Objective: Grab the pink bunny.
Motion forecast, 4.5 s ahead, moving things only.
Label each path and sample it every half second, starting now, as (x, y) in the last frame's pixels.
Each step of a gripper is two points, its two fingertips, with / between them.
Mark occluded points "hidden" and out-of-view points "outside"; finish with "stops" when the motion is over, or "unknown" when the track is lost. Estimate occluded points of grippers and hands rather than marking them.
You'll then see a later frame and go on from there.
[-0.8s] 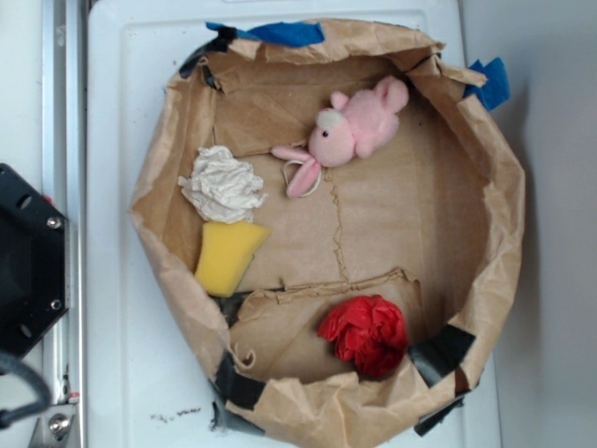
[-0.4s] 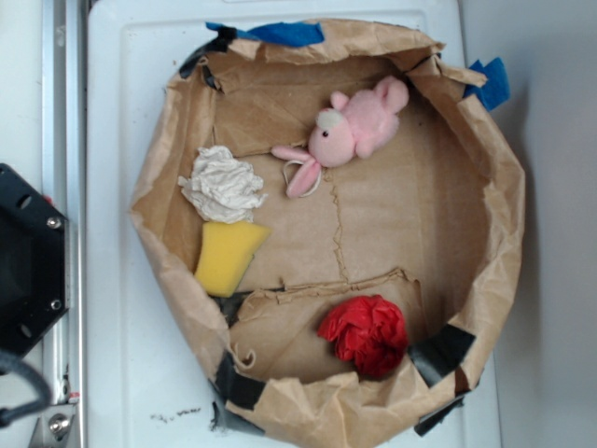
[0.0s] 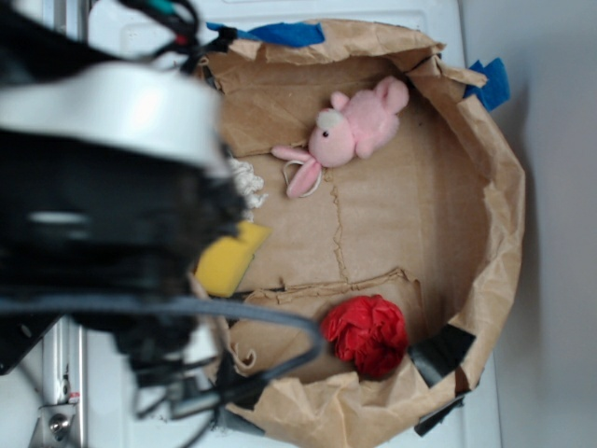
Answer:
pink plush bunny: (350, 131) (350, 131) hidden (350, 131) (350, 131) (350, 131) (362, 132) (362, 142) (343, 165) (321, 189)
robot's right gripper: (139, 211)/(166, 348) (283, 201)/(335, 305) (285, 198)/(338, 302) (347, 166)/(395, 247) (343, 126)/(392, 198) (332, 112)/(384, 179) (348, 128)/(389, 194) (358, 154)/(387, 205) (342, 174)/(369, 240) (307, 203)/(314, 281)

